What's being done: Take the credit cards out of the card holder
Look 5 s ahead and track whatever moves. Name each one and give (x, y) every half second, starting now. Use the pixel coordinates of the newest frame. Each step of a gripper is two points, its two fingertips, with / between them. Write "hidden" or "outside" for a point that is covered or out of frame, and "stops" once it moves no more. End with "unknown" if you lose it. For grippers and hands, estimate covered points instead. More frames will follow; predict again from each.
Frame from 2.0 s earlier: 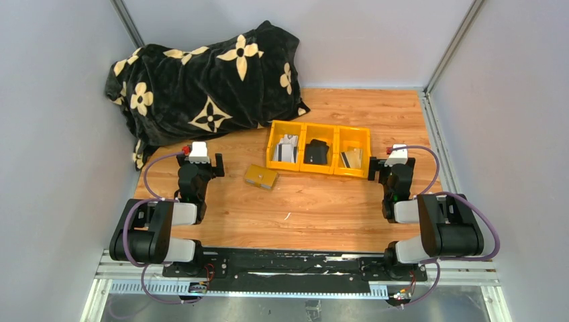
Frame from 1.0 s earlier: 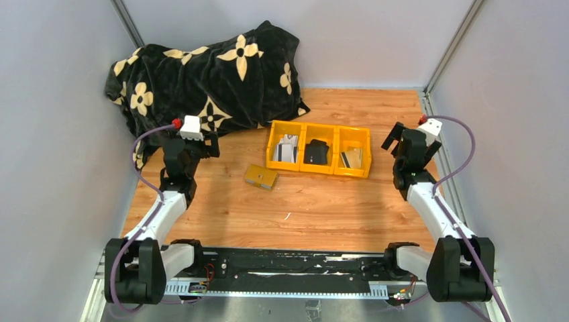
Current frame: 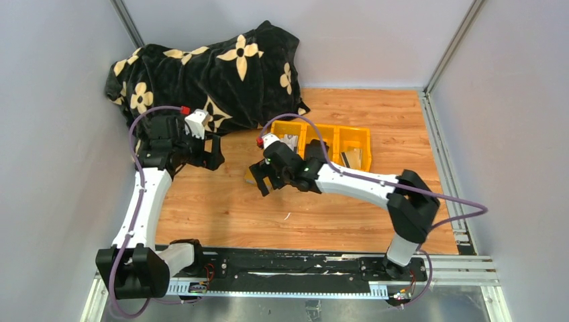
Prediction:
yellow card holder: (260, 177) (260, 177) (260, 177) (260, 177) (260, 177) (258, 173) (249, 160) (239, 151) (234, 153) (236, 155) (240, 159)
robot's left gripper: (201, 150)/(224, 158) (198, 147)/(221, 155) (201, 149)/(223, 156) (202, 149)/(224, 157) (203, 148)/(224, 156) (205, 149)/(226, 154) (213, 151)/(233, 149) (224, 148)/(238, 142) (229, 145)/(236, 142) (230, 145)/(234, 144) (233, 149)/(236, 150)
robot's right gripper: (260, 185)/(281, 172) (255, 191)/(273, 175) (260, 188)/(276, 171) (257, 190)/(272, 173) (253, 195)/(267, 180) (258, 193)/(269, 181) (249, 173)/(262, 162) (238, 169)/(251, 157) (235, 169)/(247, 157) (236, 169)/(248, 155) (247, 160)/(247, 151)

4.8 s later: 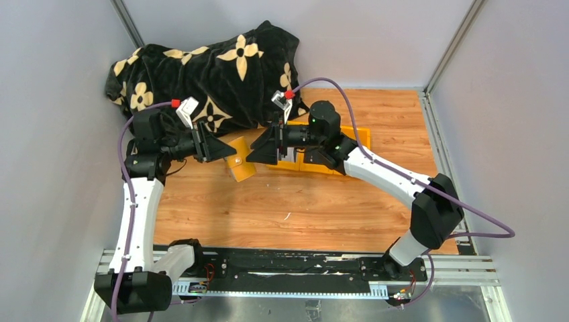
yellow card holder: (239, 159) (240, 158) (239, 158) (238, 156) (235, 153) (232, 149) (230, 147) (228, 146) (224, 143) (222, 144) (219, 145)
robot's left gripper: (232, 149)/(235, 149) (234, 145)/(236, 146) (232, 143)/(237, 146) (233, 148)/(237, 149) (233, 146)/(236, 147) (227, 143)/(231, 143) (227, 142)/(231, 142) (224, 140)/(229, 140) (219, 136)/(224, 135) (215, 137)/(220, 136) (216, 142)/(222, 140)
robot's right gripper: (246, 158)/(250, 147) (245, 167)/(244, 161) (243, 167)/(242, 166) (240, 165)/(240, 163) (242, 165)/(245, 159) (237, 159)/(244, 148) (229, 164)/(236, 157) (225, 156)/(228, 154) (223, 148)/(223, 148) (220, 150)/(220, 150) (213, 163)/(222, 155)

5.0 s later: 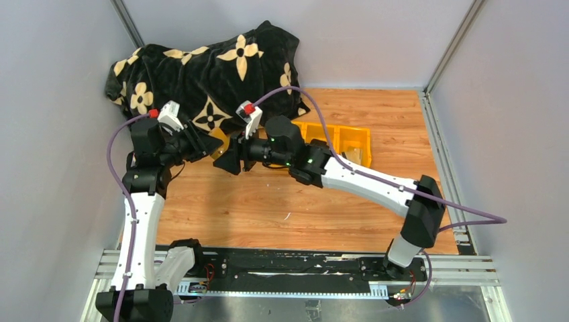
yellow card holder: (219, 145) (225, 149) (231, 152) (233, 154) (235, 157) (243, 145) (246, 134) (240, 133) (236, 132) (235, 132) (227, 138)
robot's left gripper: (216, 142)/(222, 140) (227, 144)/(231, 143) (231, 146)/(234, 146) (226, 146)/(234, 150) (226, 154)/(233, 159) (225, 163)/(236, 172) (221, 158)/(237, 165) (209, 142)/(221, 142) (206, 144)/(215, 144) (213, 151)/(226, 151) (195, 142)/(208, 140)
robot's right gripper: (213, 163)/(223, 155) (240, 149)/(255, 137) (235, 164)/(242, 155) (239, 161)/(241, 158) (243, 162)/(245, 159) (255, 143)/(258, 140) (253, 141)/(256, 138) (242, 143)/(246, 142) (241, 139)/(244, 139) (240, 140)/(244, 139) (231, 147)/(235, 146)

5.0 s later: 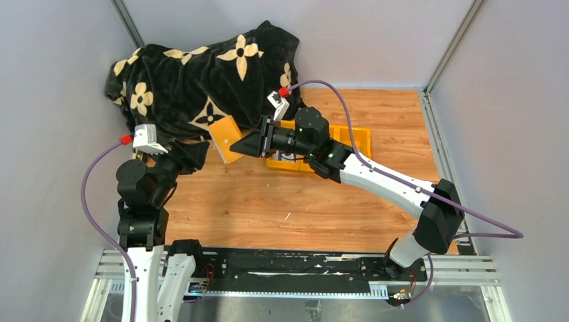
yellow card holder: (227, 139) (227, 138) (225, 134) (223, 133) (221, 133) (217, 164) (225, 179) (223, 180) (226, 185) (232, 175) (235, 166)
robot's left gripper: (194, 142)/(207, 140) (195, 147)/(205, 144) (194, 149)/(202, 145) (198, 141)/(207, 137) (197, 134)/(197, 134) (206, 130)/(206, 130) (215, 141)/(215, 141) (223, 153)/(223, 153) (224, 154)/(224, 154) (217, 144)/(233, 173) (222, 155)/(233, 173)
robot's right gripper: (231, 147)/(235, 146) (231, 145)/(235, 145) (229, 143)/(233, 142) (228, 142)/(231, 141) (226, 142)/(229, 142) (228, 150)/(232, 151) (239, 161)/(242, 158) (248, 163)/(251, 142) (234, 191)/(232, 164) (233, 171)/(233, 171) (240, 163)/(240, 163)

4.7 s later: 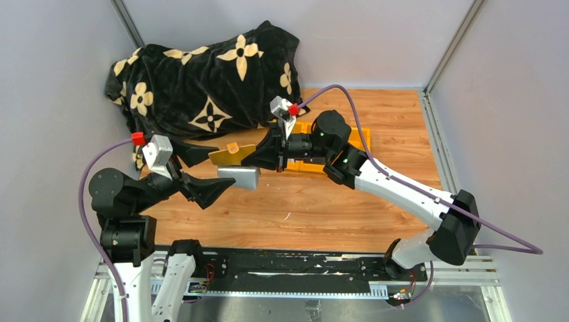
yellow card holder: (235, 168) (235, 164) (235, 161) (234, 156) (232, 152) (233, 155) (239, 166) (243, 175) (246, 181) (250, 187) (249, 185)
robot's left gripper: (219, 150)/(235, 177) (226, 159)/(230, 166) (228, 148)/(228, 148) (224, 137)/(224, 137) (223, 137)/(223, 137) (225, 143)/(225, 143) (224, 145)/(229, 151) (216, 134)/(231, 149) (225, 165)/(238, 187) (231, 179)/(238, 189) (238, 180)/(238, 180)
robot's right gripper: (241, 161)/(241, 161) (239, 167)/(239, 167) (249, 180)/(244, 169) (258, 188)/(251, 177) (249, 171)/(246, 162) (244, 161)/(240, 149) (238, 157)/(238, 157) (240, 172)/(240, 172) (241, 176)/(241, 176) (241, 183)/(241, 183) (241, 188)/(240, 185)

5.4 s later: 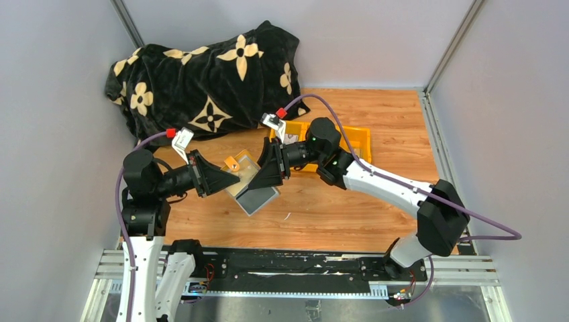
yellow card holder: (249, 183) (248, 179) (246, 174) (244, 171) (241, 167) (236, 164) (230, 160) stops
robot's left gripper: (238, 175)/(238, 175) (234, 165)/(235, 165) (230, 159)/(237, 164) (236, 164)/(237, 166) (235, 161)/(235, 161) (227, 154)/(227, 154) (227, 153)/(227, 153) (227, 151)/(227, 151) stops
robot's right gripper: (248, 187)/(246, 182) (252, 187)/(251, 186) (256, 189)/(255, 186) (255, 190)/(254, 186) (258, 167)/(260, 157) (249, 156)/(252, 150) (235, 167)/(240, 163) (230, 166)/(235, 164) (227, 158)/(228, 158) (228, 160)/(228, 160) (232, 163)/(232, 163)

